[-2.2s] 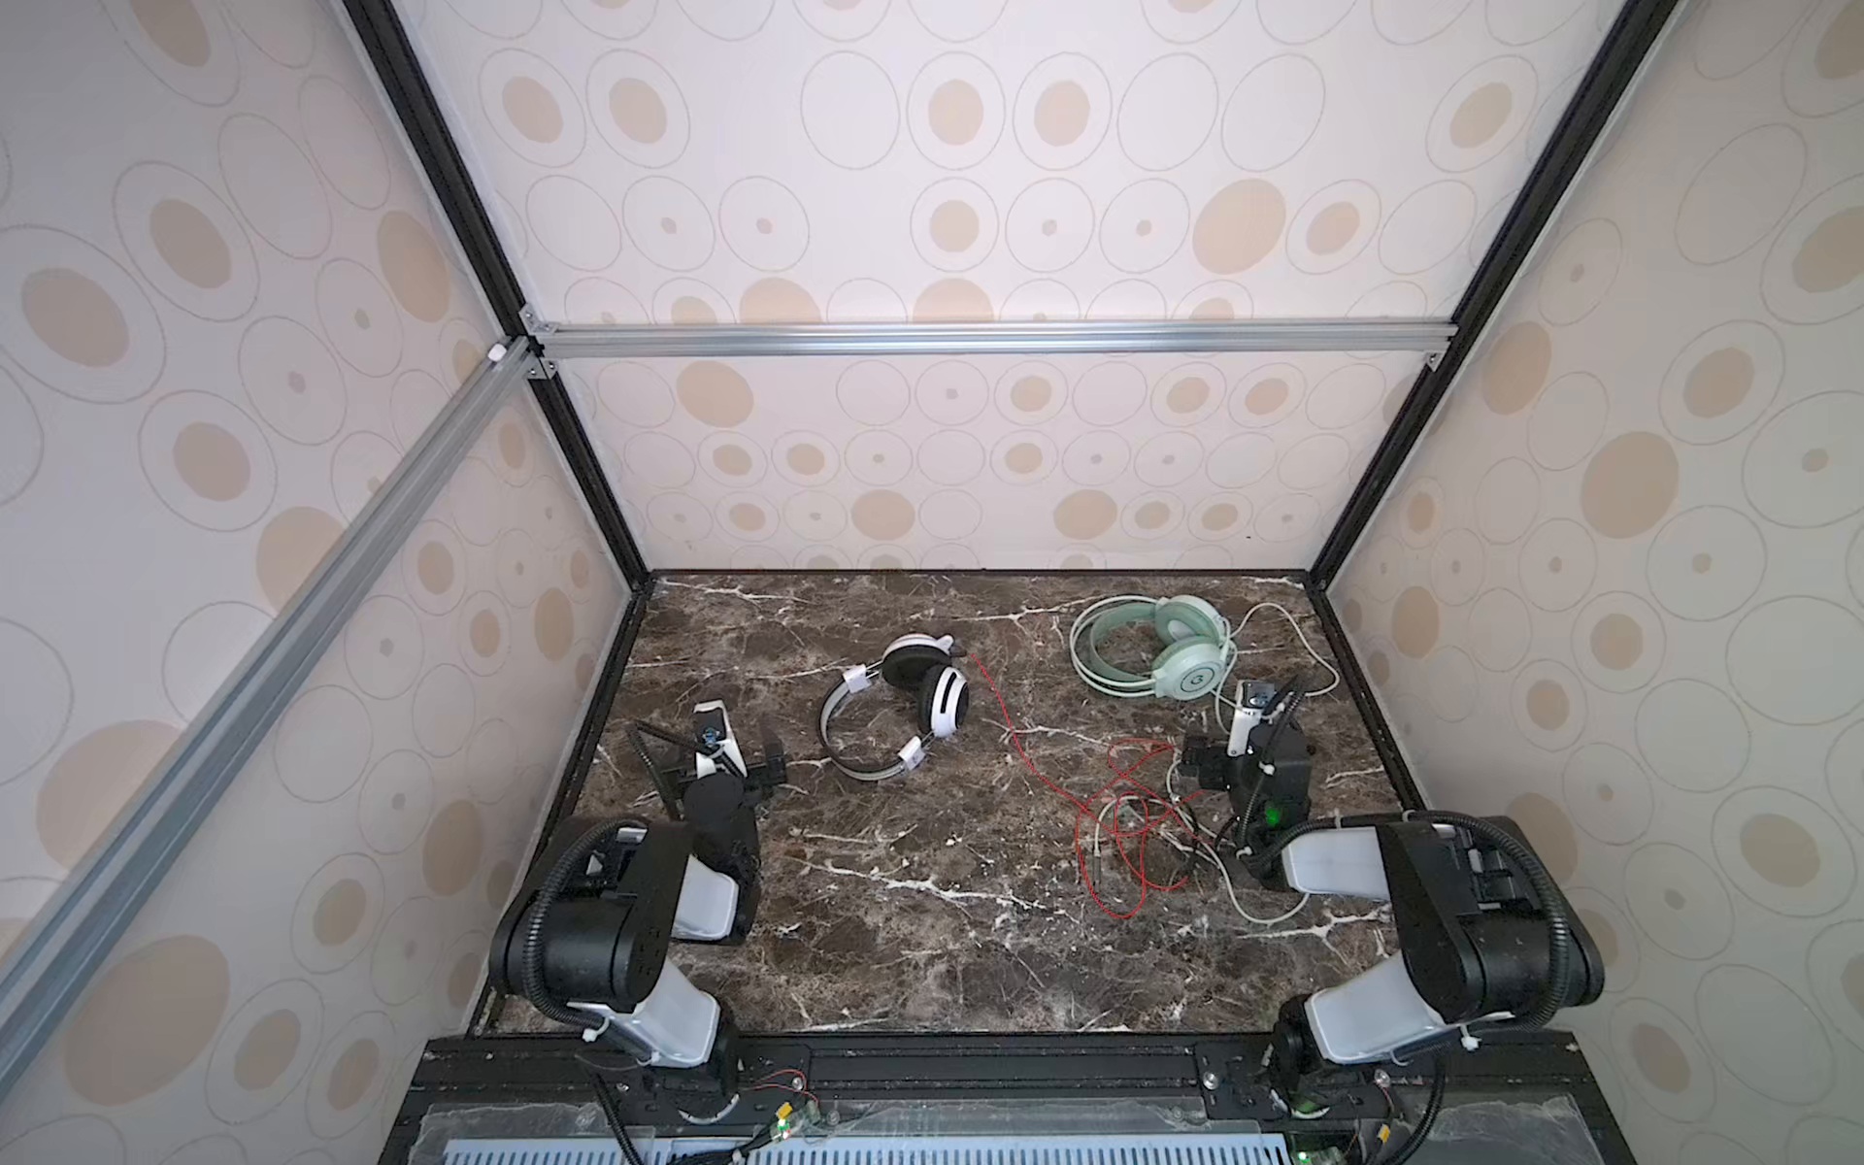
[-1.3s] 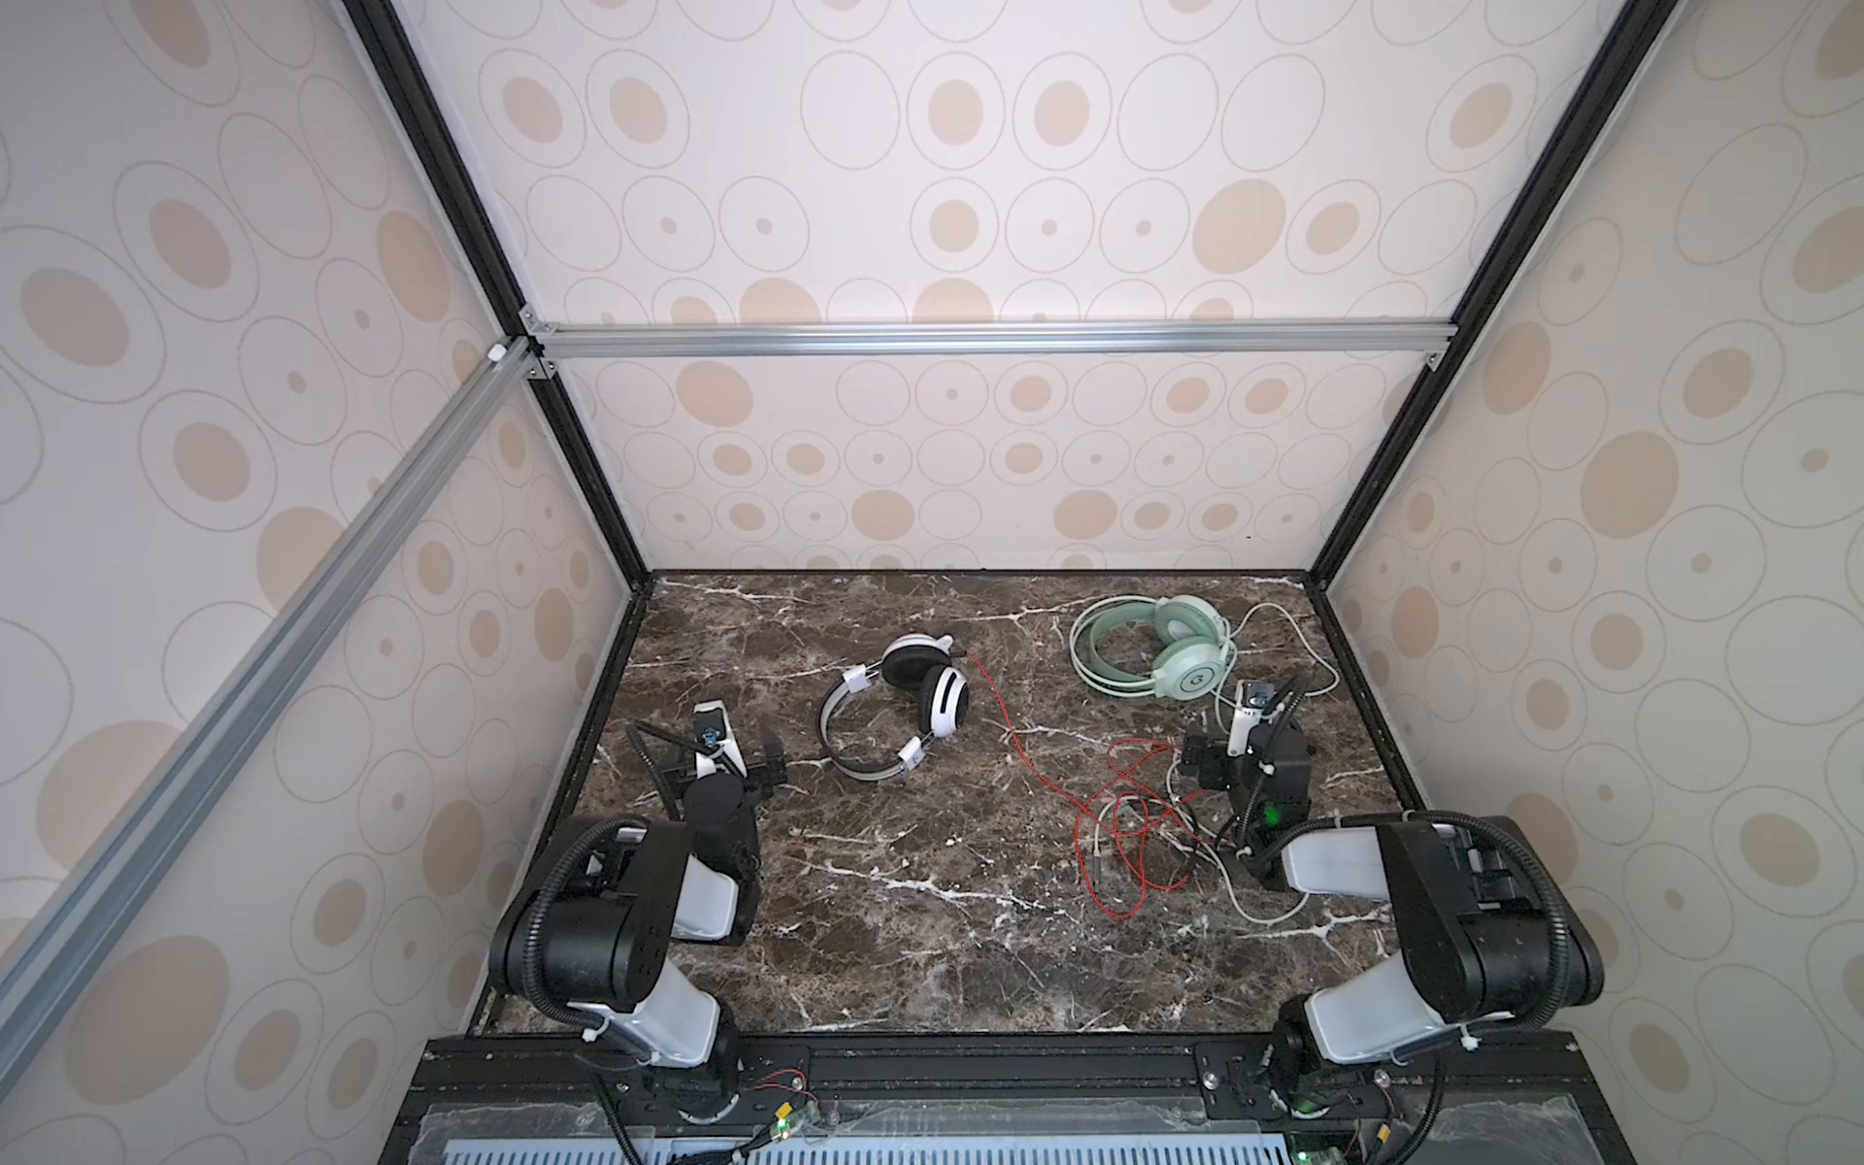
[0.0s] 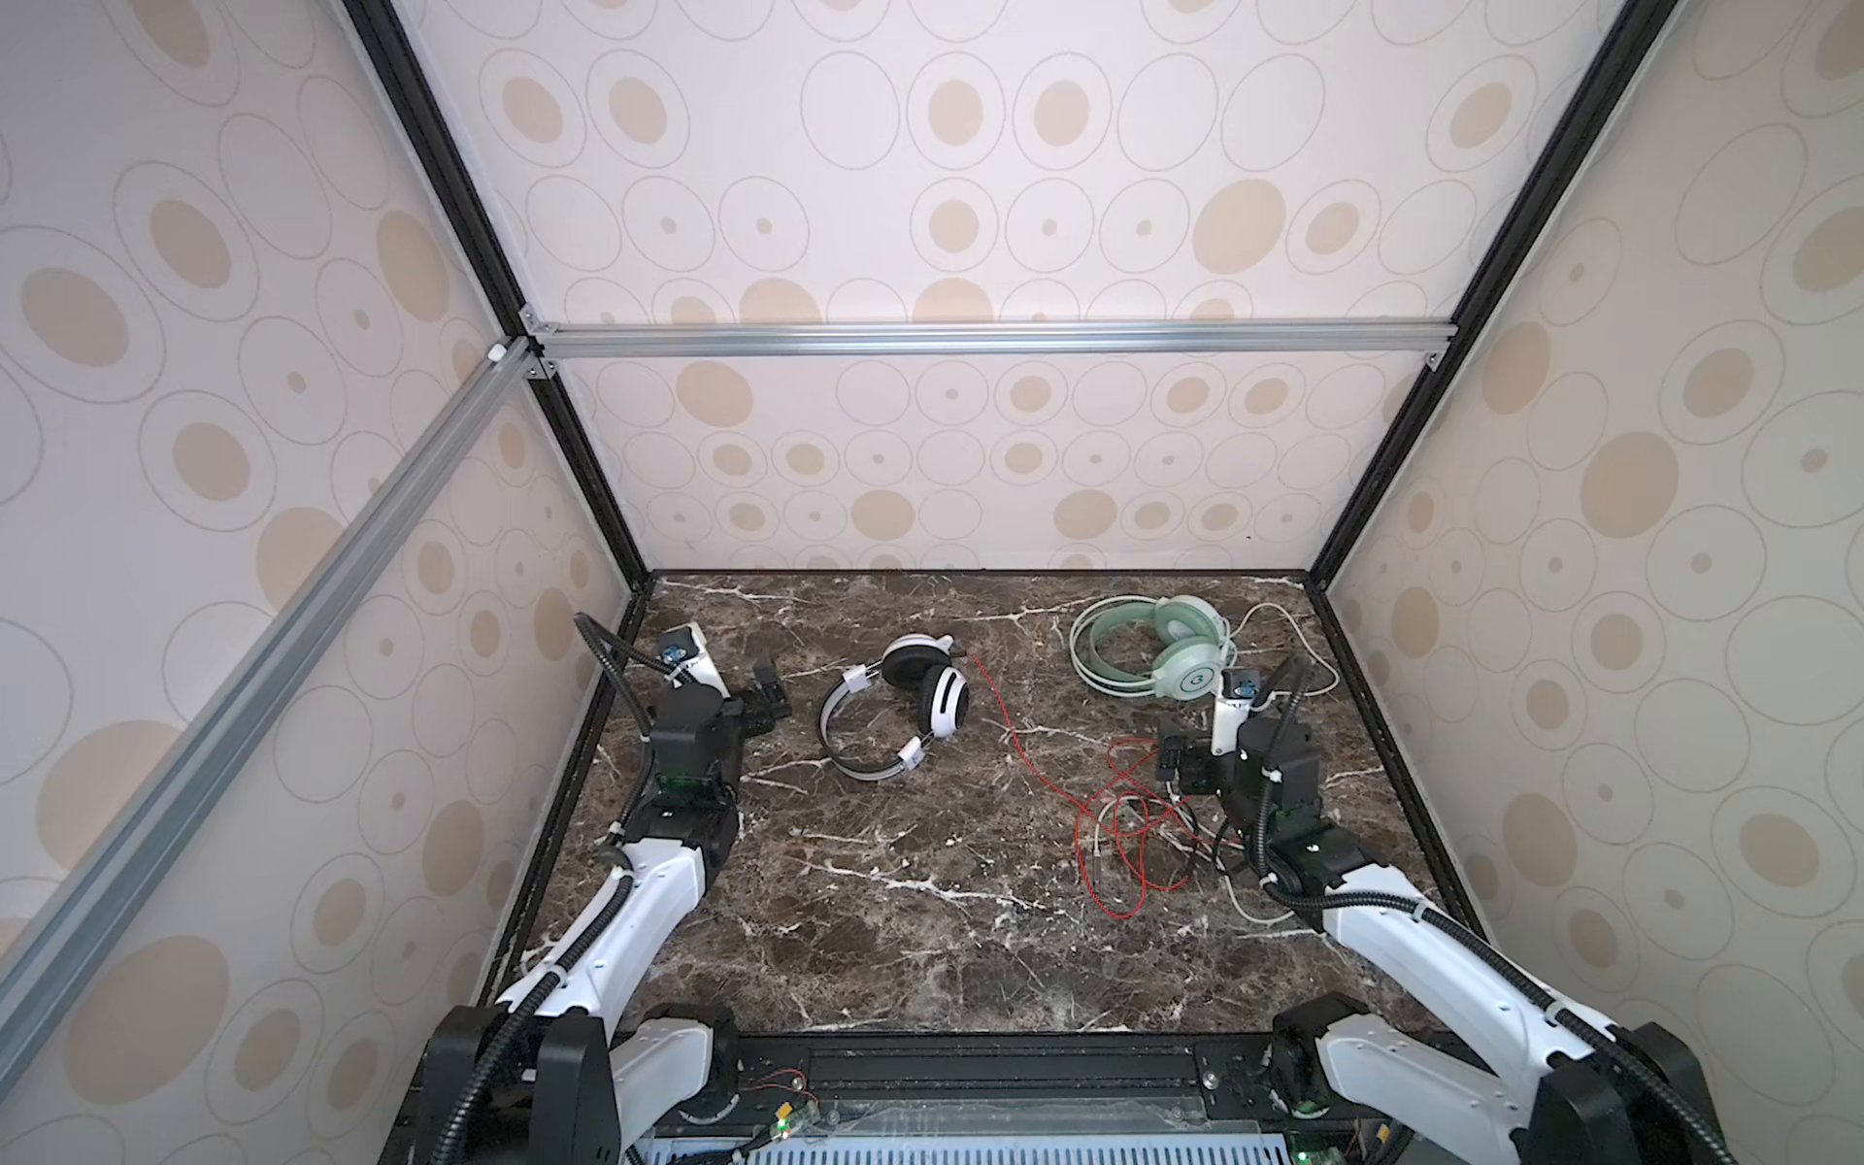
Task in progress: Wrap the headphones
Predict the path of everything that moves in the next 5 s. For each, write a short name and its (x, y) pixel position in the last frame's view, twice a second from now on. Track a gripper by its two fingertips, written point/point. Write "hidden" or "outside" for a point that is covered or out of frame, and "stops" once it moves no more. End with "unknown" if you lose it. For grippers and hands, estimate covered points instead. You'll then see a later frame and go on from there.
white and black headphones with red cable: (897, 705) (897, 705) (897, 705) (897, 705) (897, 705) (897, 705) (902, 712) (922, 728) (950, 740) stops
robot's left gripper: (701, 677)/(770, 653) (781, 707)/(840, 687) (809, 719)/(868, 697) (807, 734)/(866, 712) (804, 737)/(864, 715) (810, 737)/(861, 718) (820, 743)/(843, 735) (843, 736)/(845, 736) (870, 727)/(878, 728) (837, 740)/(880, 737) (853, 761)/(884, 756)
robot's right gripper: (1163, 719)/(1239, 715) (1119, 756)/(1193, 742) (1093, 744)/(1163, 729) (1076, 748)/(1143, 730) (1075, 747)/(1143, 729) (1075, 747)/(1142, 729) (1077, 744)/(1145, 726) (1087, 742)/(1156, 724) (1090, 745)/(1158, 728) (1097, 757)/(1165, 740) (1096, 765)/(1164, 748)

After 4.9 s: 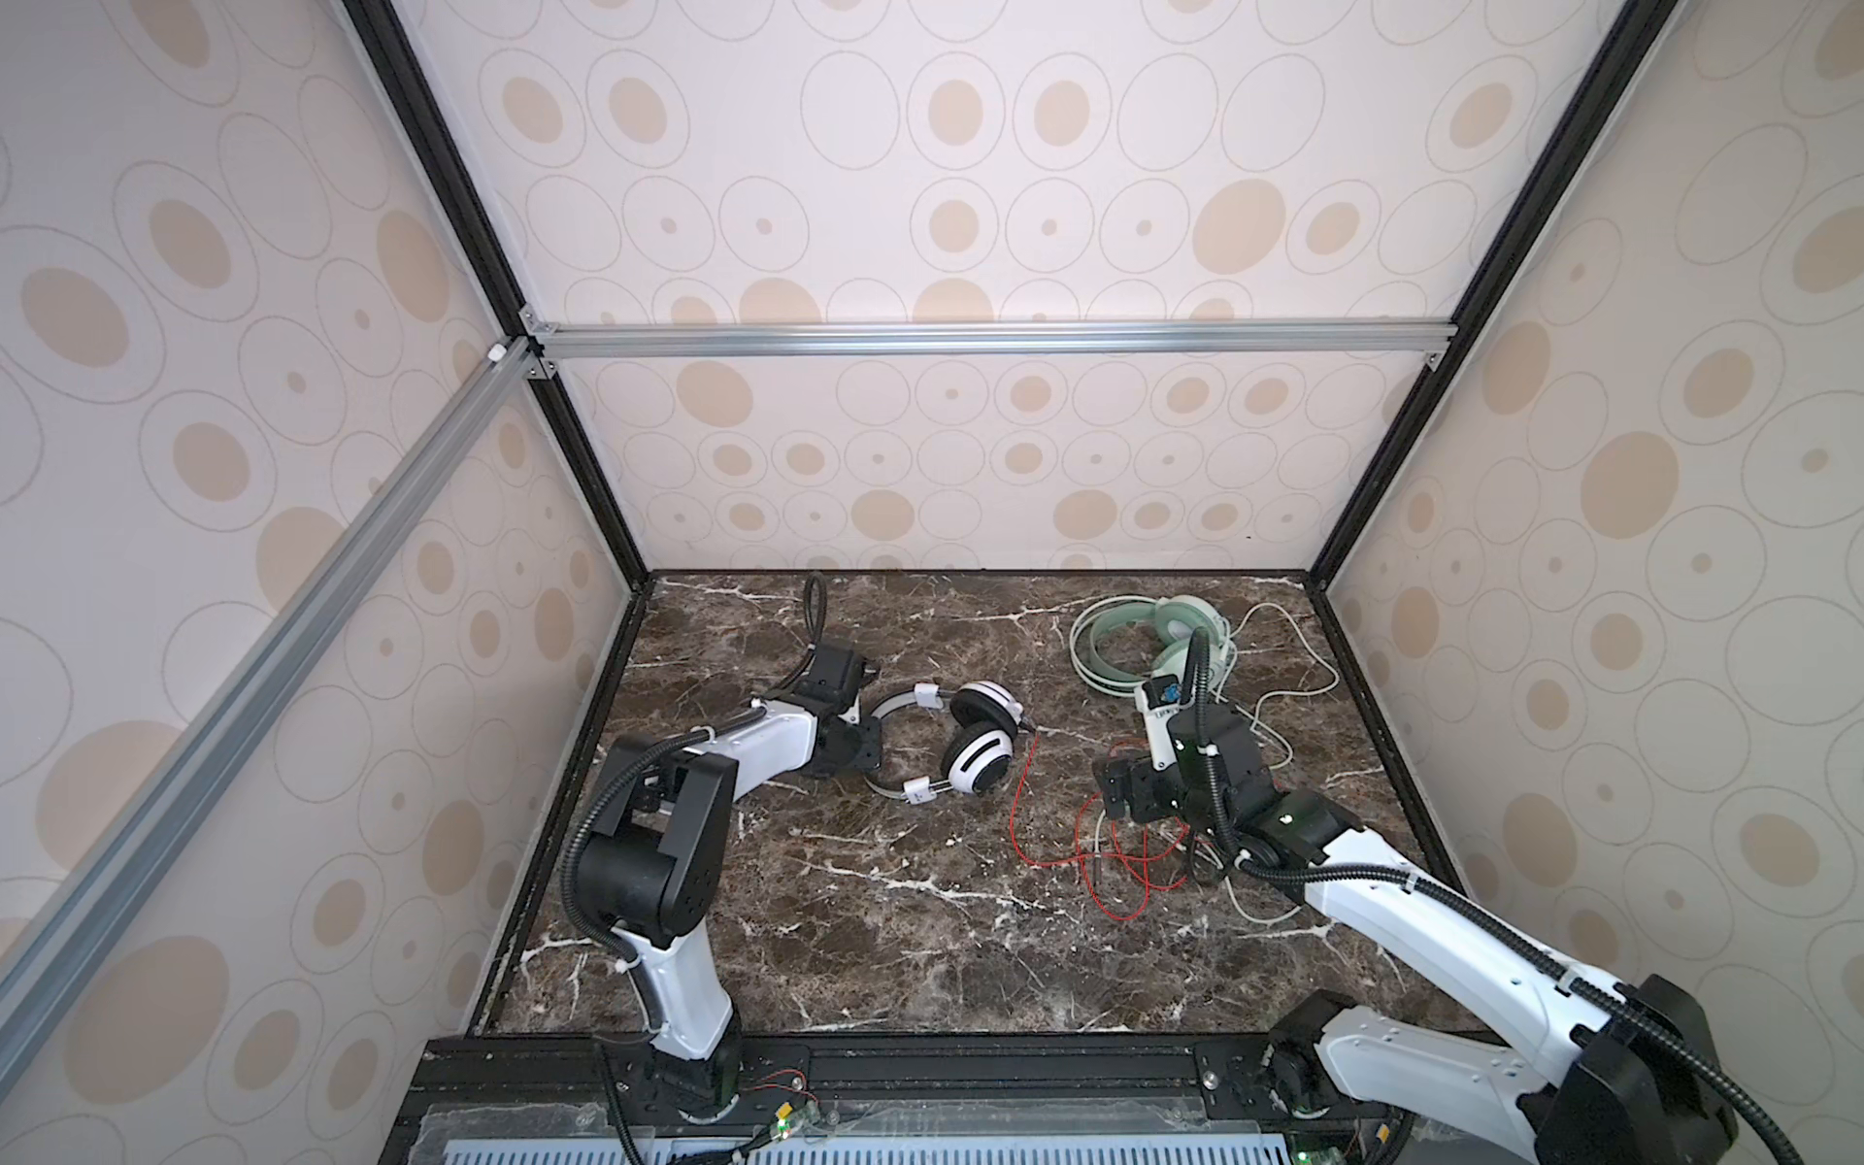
white and black headphones with red cable: (950, 740) (948, 740) (940, 672) (940, 608) (949, 578) (958, 548) (938, 521) (917, 518) (900, 559) (897, 637) (914, 694)
robot's left gripper: (849, 757)/(883, 752) (867, 749)/(868, 749) (841, 644)/(843, 644) (838, 584)/(840, 584) (851, 557)/(852, 557) (842, 517)/(844, 517) (819, 498)/(820, 497) (801, 504)/(802, 504) (783, 535)/(785, 535) (787, 617)/(788, 617) (827, 662)/(828, 662)
robot's right gripper: (1096, 764)/(1163, 747) (1093, 769)/(1158, 750) (1061, 806)/(1110, 771) (1038, 798)/(1076, 751) (1011, 784)/(1048, 745) (1013, 790)/(1039, 764) (1024, 798)/(1037, 785) (1040, 791)/(1040, 791) (1041, 827)/(1042, 826) (1014, 784)/(1014, 784) (1005, 677)/(1005, 677)

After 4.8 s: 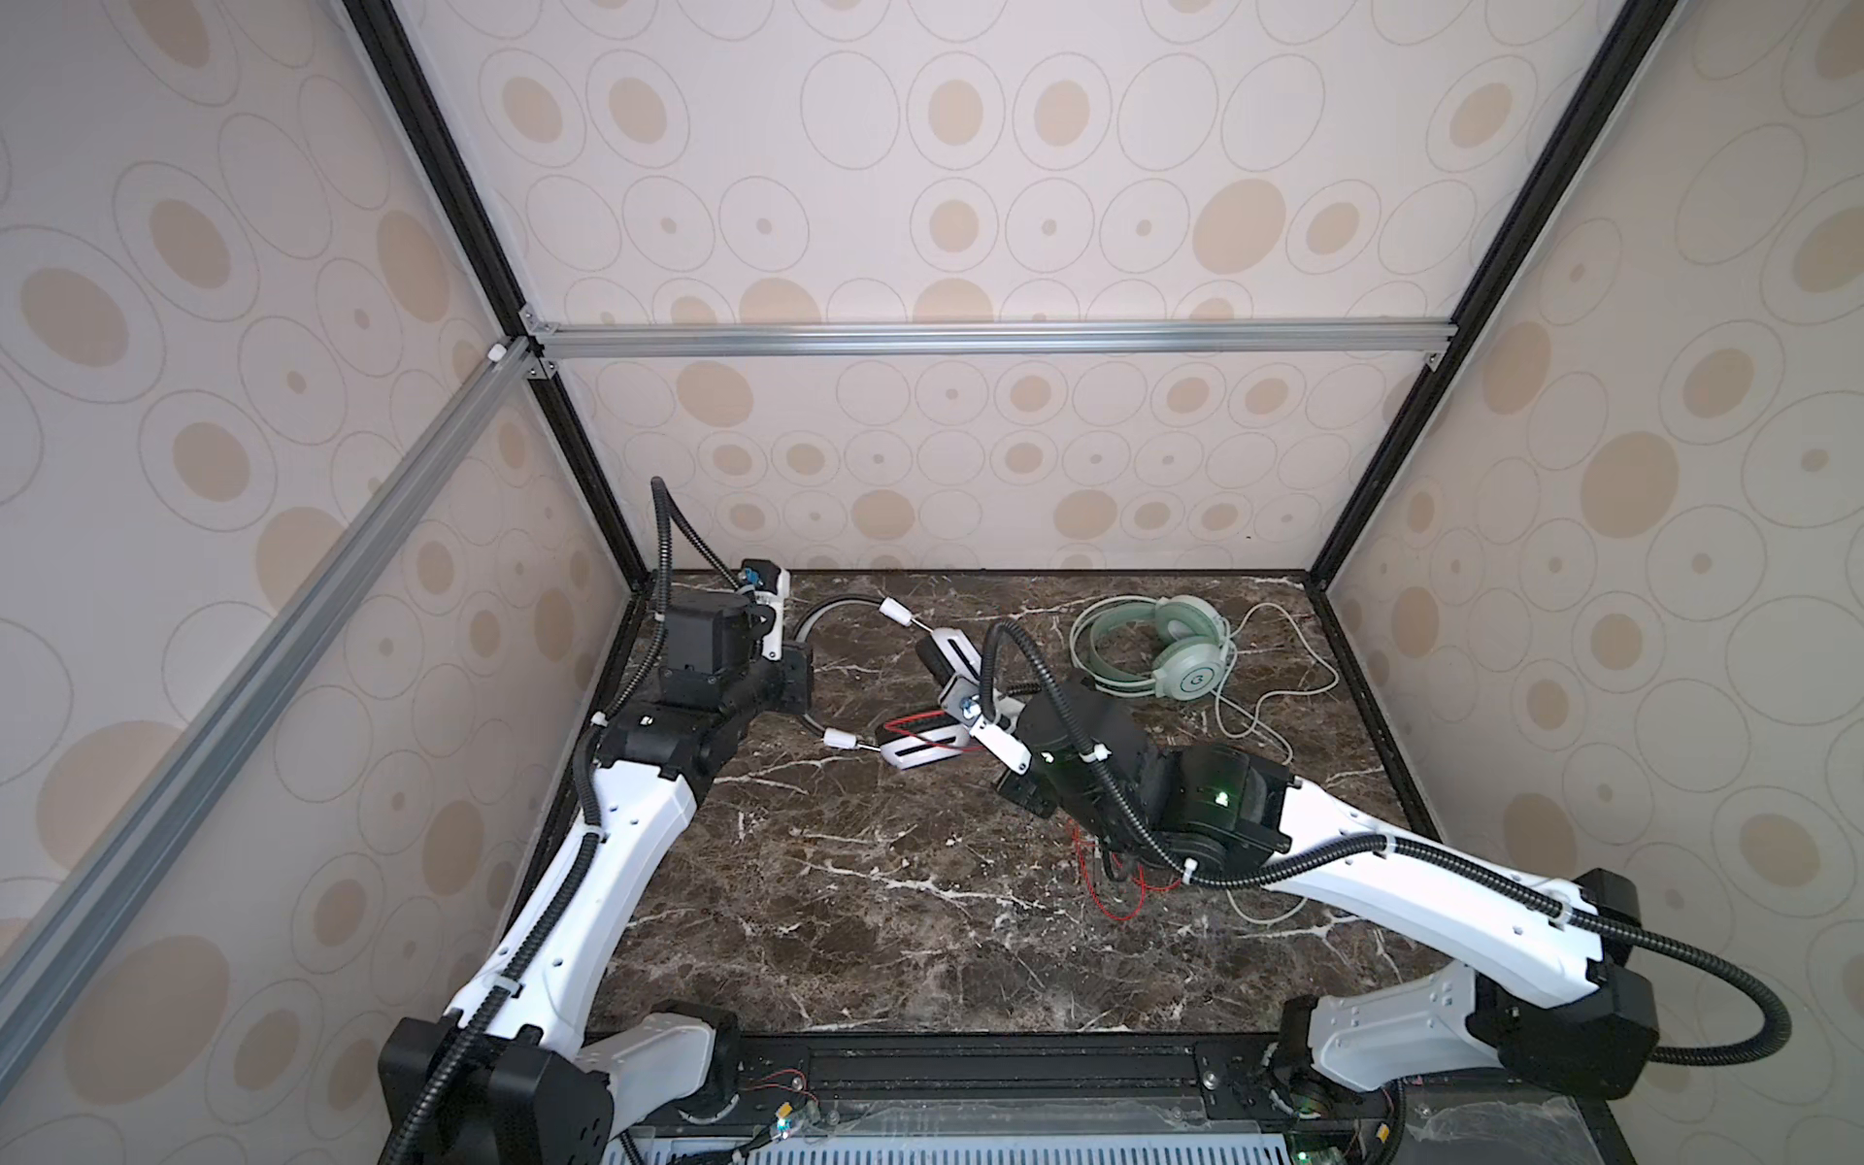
white and black headphones with red cable: (906, 687) (927, 704) (947, 721) (965, 729) (970, 704) (969, 685) (967, 675) (967, 669) (963, 622) (946, 561) (912, 513)
robot's left gripper: (806, 650)/(807, 650) (848, 675)/(849, 675) (874, 673)/(875, 673) (887, 658)/(888, 658) (885, 630)/(886, 630) (877, 605)/(877, 606) (875, 604)/(876, 604) (874, 597)/(875, 597) (869, 572)/(870, 572) (841, 542)/(842, 541) (796, 517)/(797, 516)
robot's right gripper: (1002, 715)/(1002, 715) (1033, 639)/(1033, 639) (1046, 638)/(1050, 634) (1036, 668)/(1053, 652) (979, 720)/(1002, 682) (991, 757)/(1013, 716) (1011, 778)/(1034, 731) (989, 780)/(1012, 735) (965, 773)/(986, 741) (978, 770)/(984, 762) (965, 807)/(965, 807)

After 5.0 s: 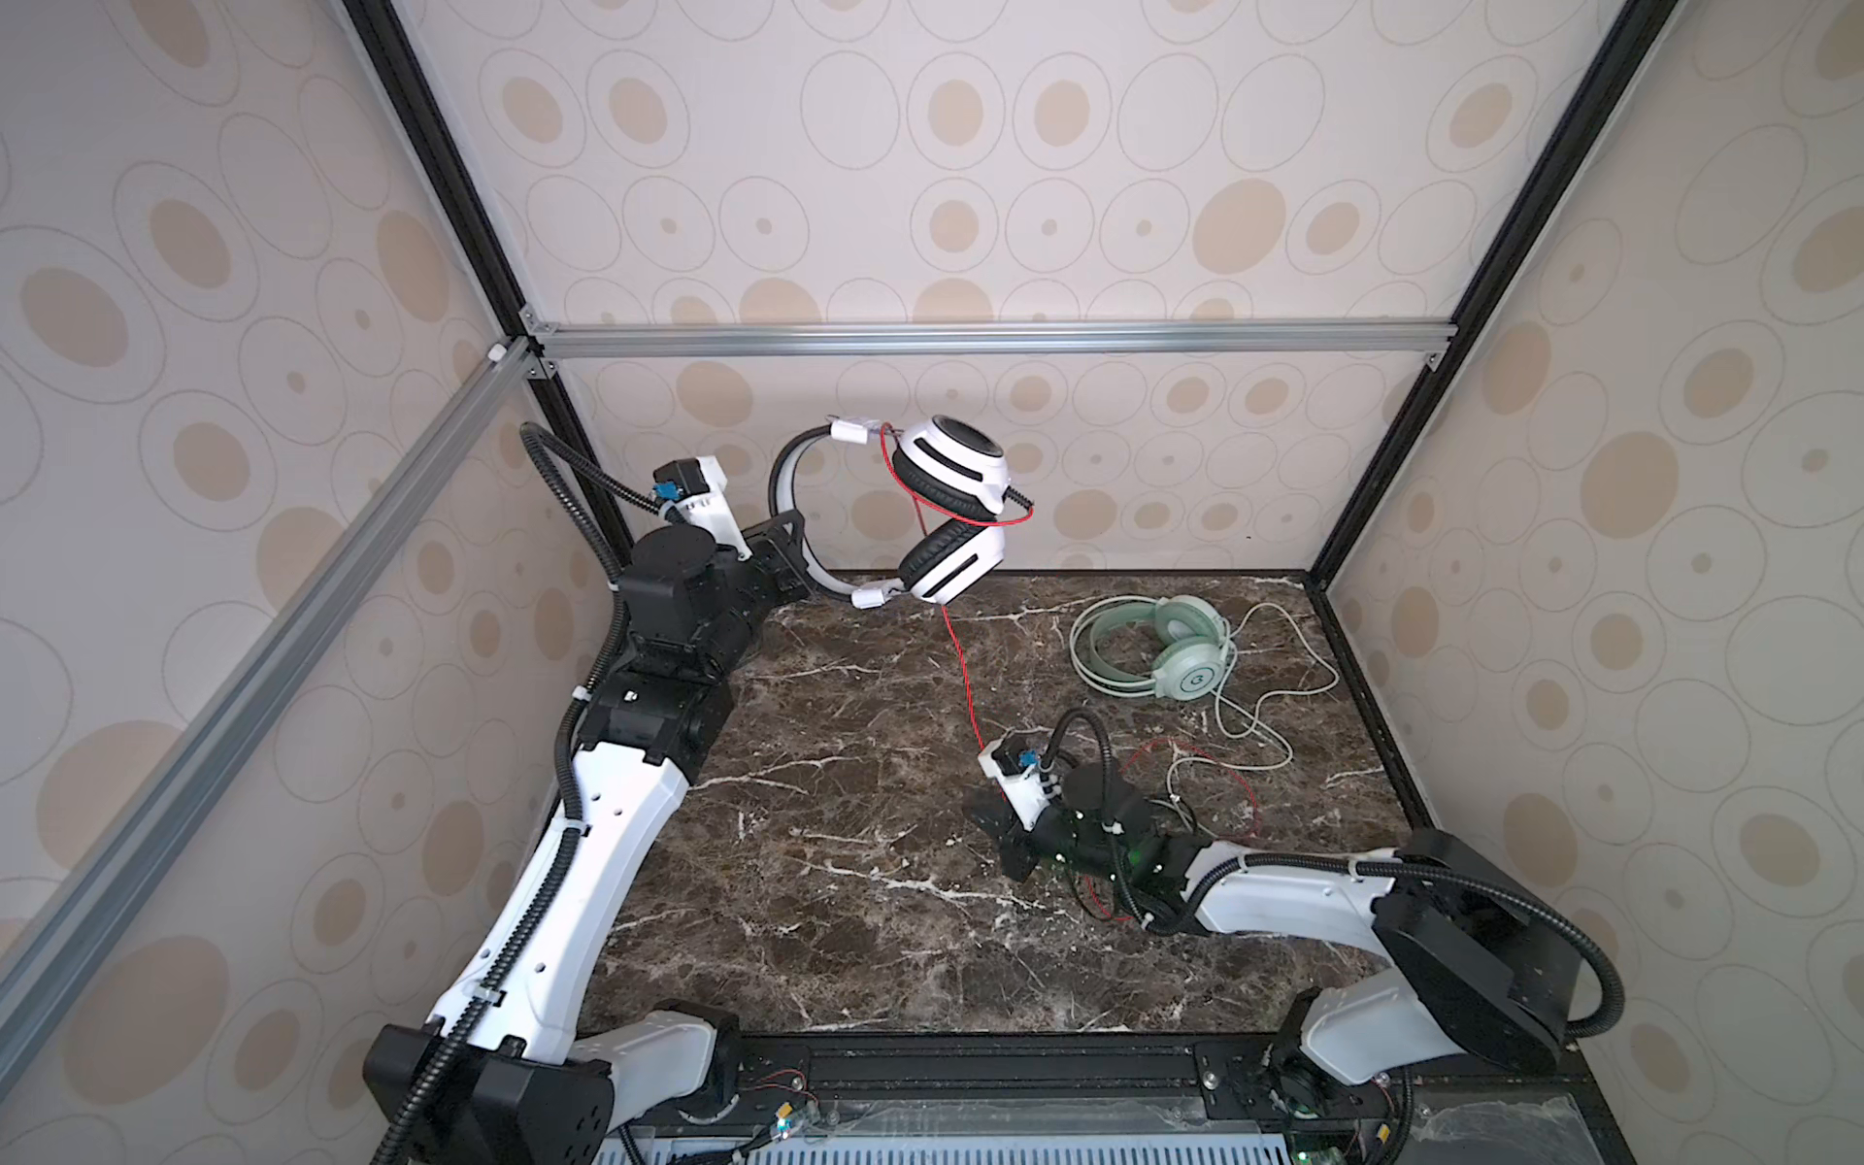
white and black headphones with red cable: (912, 513) (882, 542) (897, 632) (916, 705) (949, 752) (960, 738) (971, 724) (980, 684) (984, 623) (953, 561) (922, 520)
robot's left gripper: (796, 517)/(797, 516) (771, 553)/(773, 553) (784, 612)/(786, 612) (820, 660)/(821, 661) (858, 688)/(860, 688) (869, 679)/(870, 680) (879, 650)/(880, 651) (879, 608)/(880, 609) (873, 559)/(874, 559) (833, 526)/(834, 525) (801, 513)/(802, 512)
robot's right gripper: (965, 807)/(965, 807) (931, 837)/(931, 837) (926, 751)/(926, 751) (994, 675)/(994, 675) (1027, 639)/(1027, 639) (1029, 658)/(1033, 653) (1009, 672)/(1019, 661) (988, 686)/(996, 676) (985, 724)/(992, 718) (963, 740)/(966, 738) (929, 794)/(930, 794)

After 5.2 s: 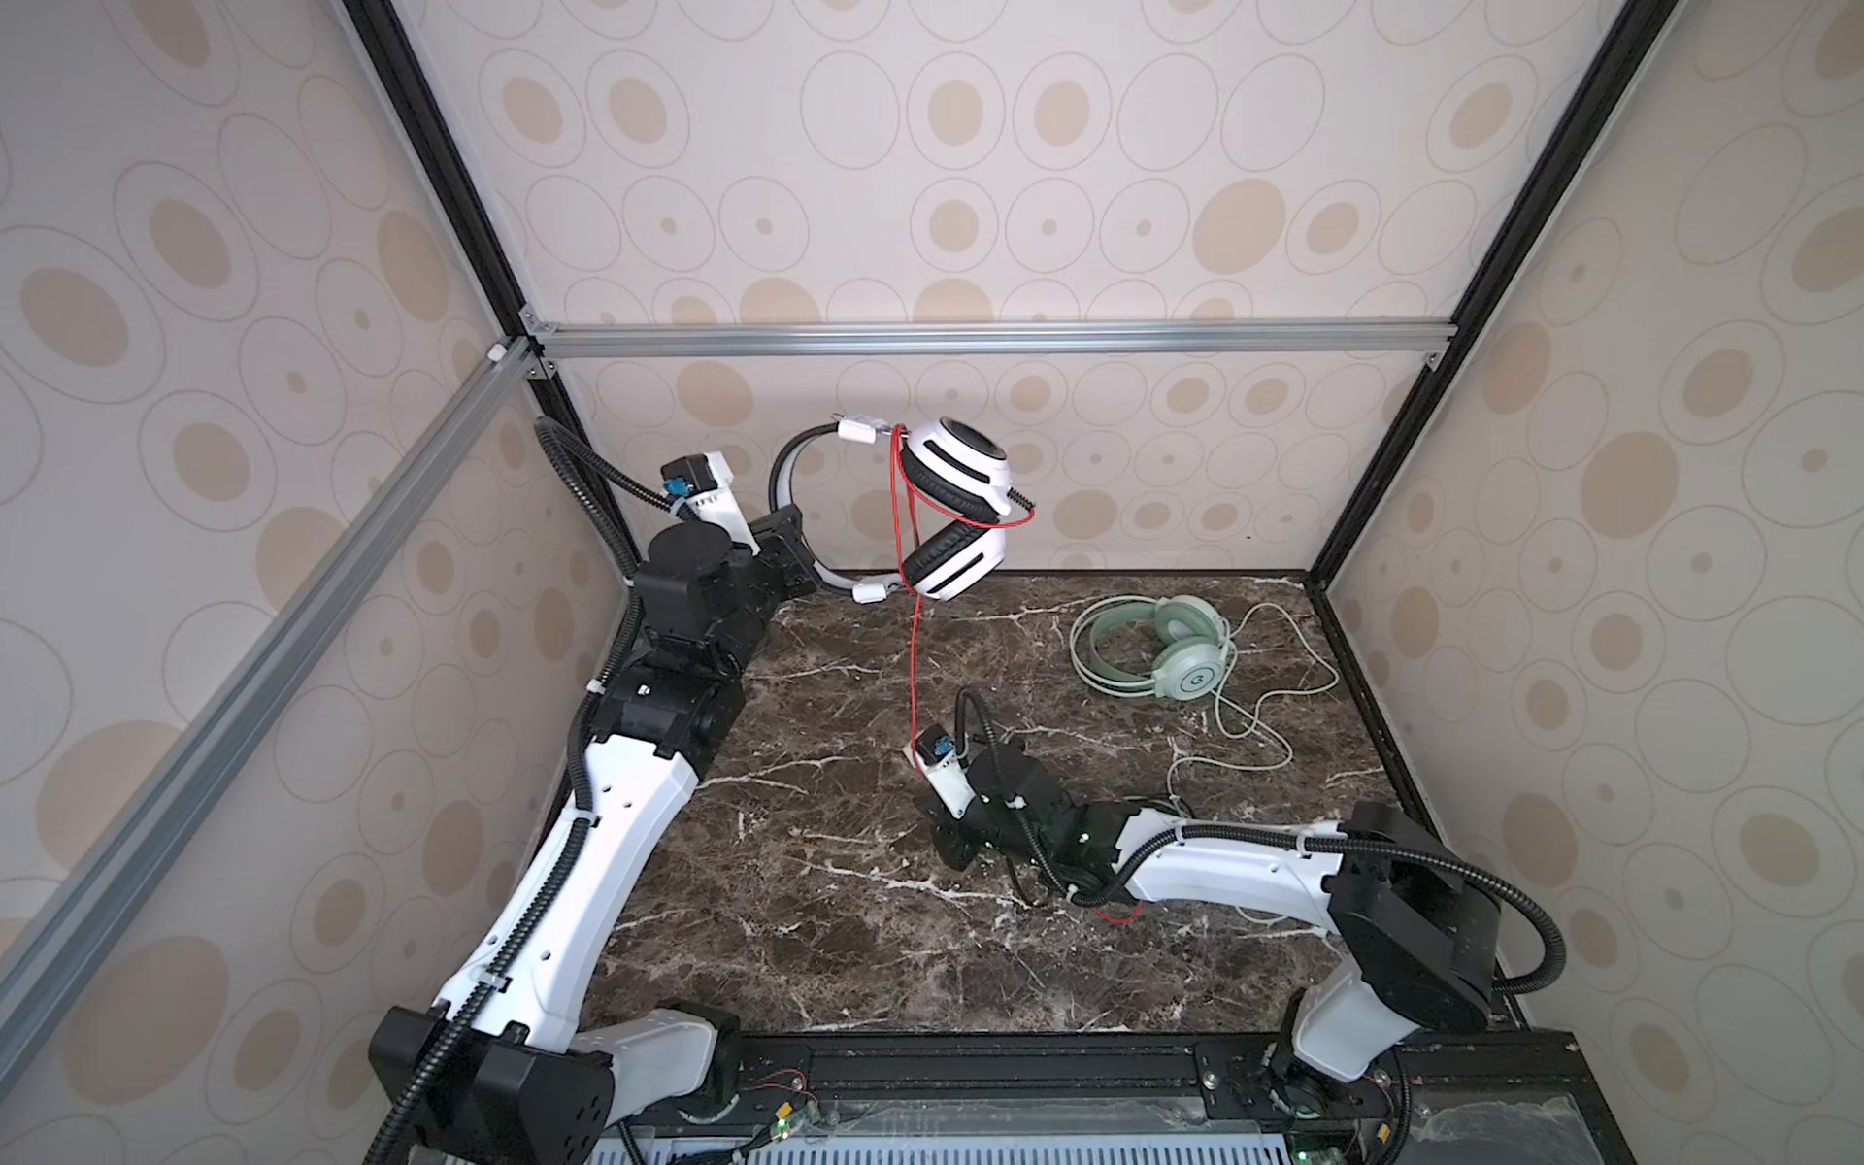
white and black headphones with red cable: (912, 510) (885, 580) (882, 659) (905, 703) (940, 714) (976, 725) (981, 661) (972, 611) (942, 580) (912, 549) (883, 571)
robot's left gripper: (792, 512)/(793, 511) (767, 573)/(768, 572) (767, 626)/(769, 626) (821, 664)/(822, 665) (858, 681)/(859, 681) (879, 633)/(880, 634) (874, 568)/(875, 569) (859, 503)/(860, 504) (798, 467)/(800, 467) (791, 487)/(793, 487) (765, 572)/(766, 572)
robot's right gripper: (916, 801)/(916, 801) (914, 794)/(914, 794) (942, 723)/(943, 722) (998, 649)/(999, 649) (1029, 665)/(1032, 662) (1017, 675)/(1023, 669) (996, 701)/(1000, 696) (988, 758)/(992, 755) (975, 791)/(975, 791) (944, 847)/(944, 847) (918, 838)/(918, 838)

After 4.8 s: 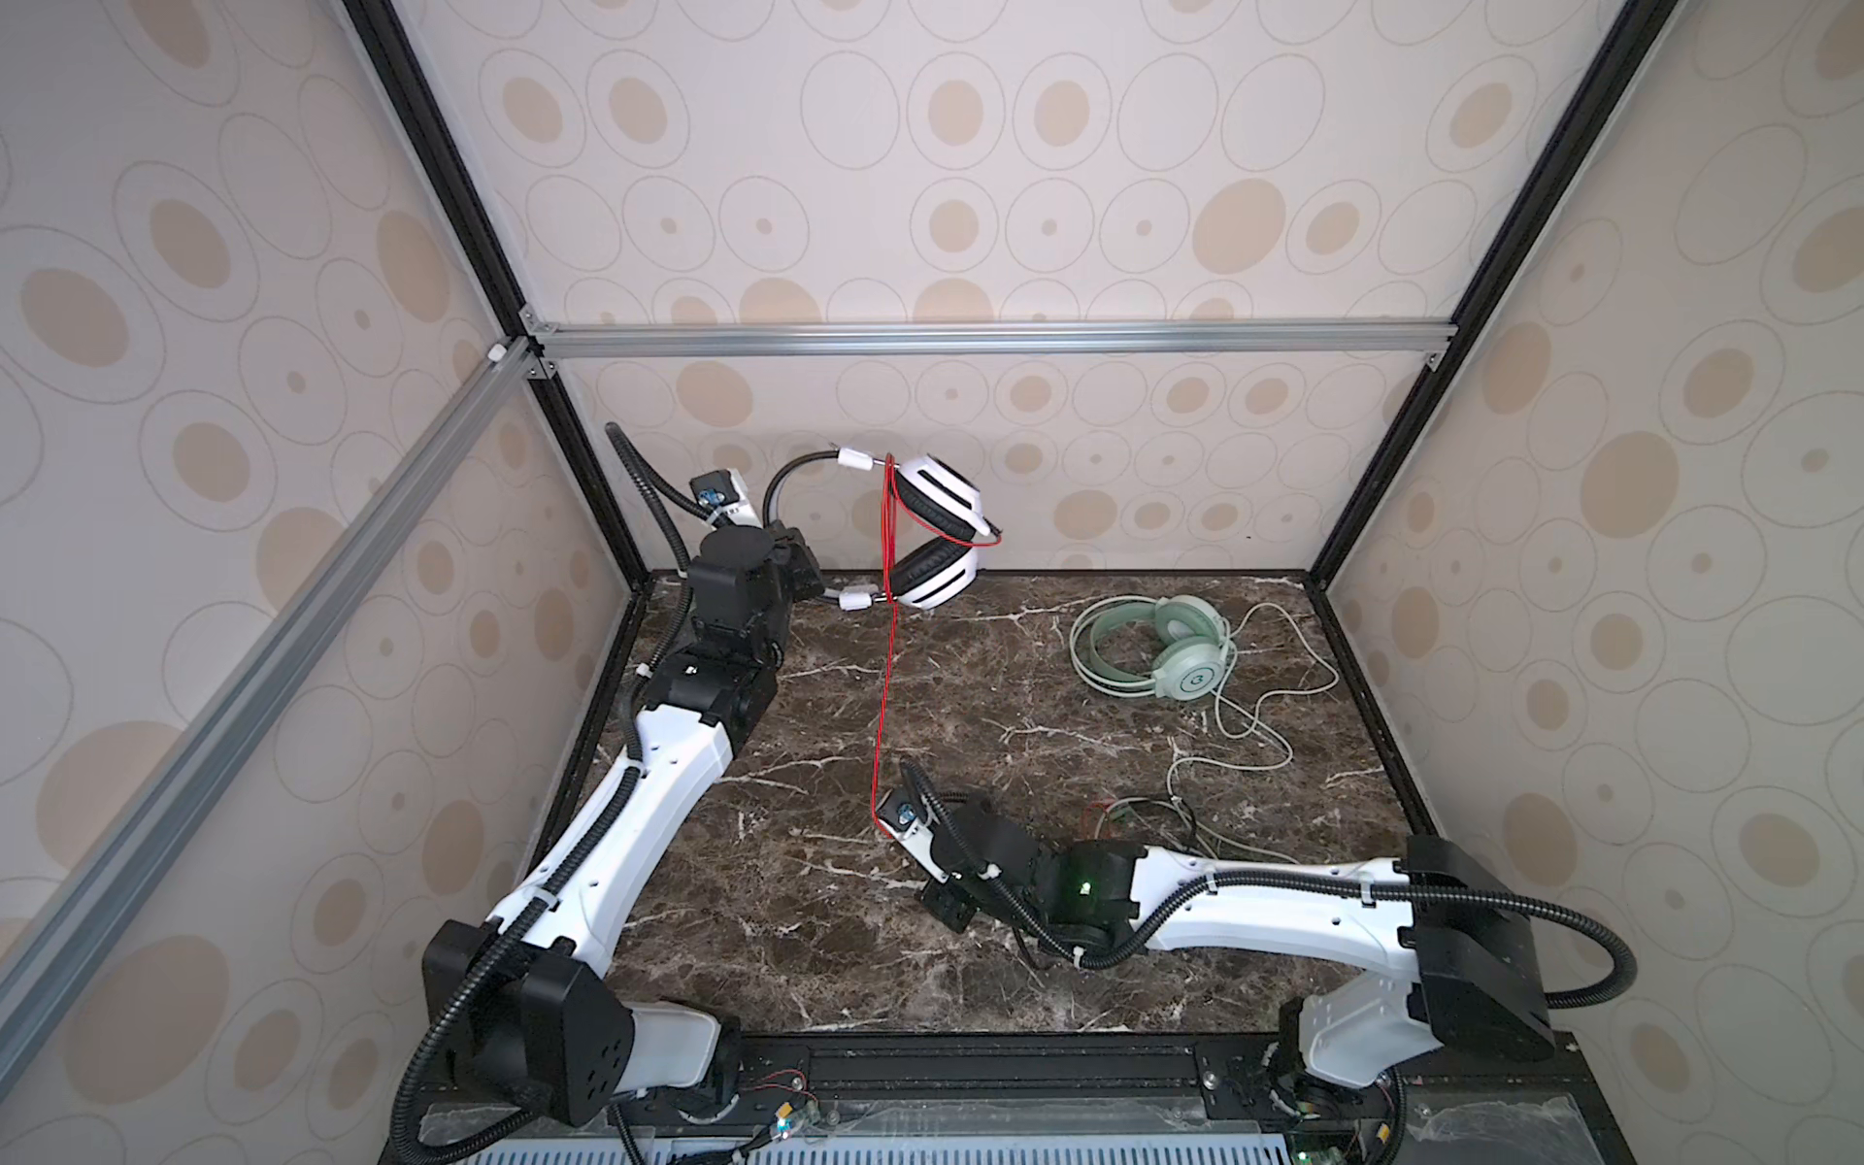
white and black headphones with red cable: (894, 530) (865, 632) (904, 712) (936, 760) (952, 766) (967, 734) (982, 690) (984, 645) (973, 586) (955, 523) (949, 492)
robot's left gripper: (776, 524)/(777, 524) (759, 609)/(760, 609) (805, 658)/(806, 659) (847, 688)/(848, 689) (866, 687)/(868, 687) (874, 659)/(875, 660) (883, 584)/(885, 585) (874, 552)/(875, 553) (848, 495)/(850, 496) (817, 466)/(819, 466) (816, 459)/(817, 458)
robot's right gripper: (913, 849)/(913, 849) (932, 796)/(932, 796) (1009, 673)/(1009, 672) (1060, 622)/(1060, 622) (1052, 666)/(1052, 666) (1032, 687)/(1033, 686) (1011, 710)/(1016, 704) (1008, 725)/(1014, 717) (1009, 751)/(1013, 746) (1018, 753)/(1018, 753) (1014, 774)/(1014, 774)

